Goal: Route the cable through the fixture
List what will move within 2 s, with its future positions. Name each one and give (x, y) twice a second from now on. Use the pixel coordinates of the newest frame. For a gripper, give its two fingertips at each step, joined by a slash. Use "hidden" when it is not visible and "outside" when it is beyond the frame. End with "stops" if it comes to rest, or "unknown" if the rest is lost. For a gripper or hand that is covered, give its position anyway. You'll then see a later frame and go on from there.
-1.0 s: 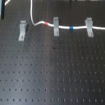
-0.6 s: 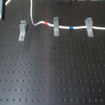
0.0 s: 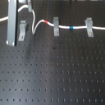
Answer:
white cable: (44, 21) (43, 21) (42, 22) stops
robot gripper: (31, 11)/(30, 8) (30, 19)/(29, 15) (28, 23)/(27, 19) (26, 22)/(26, 19) (24, 22)/(24, 18)

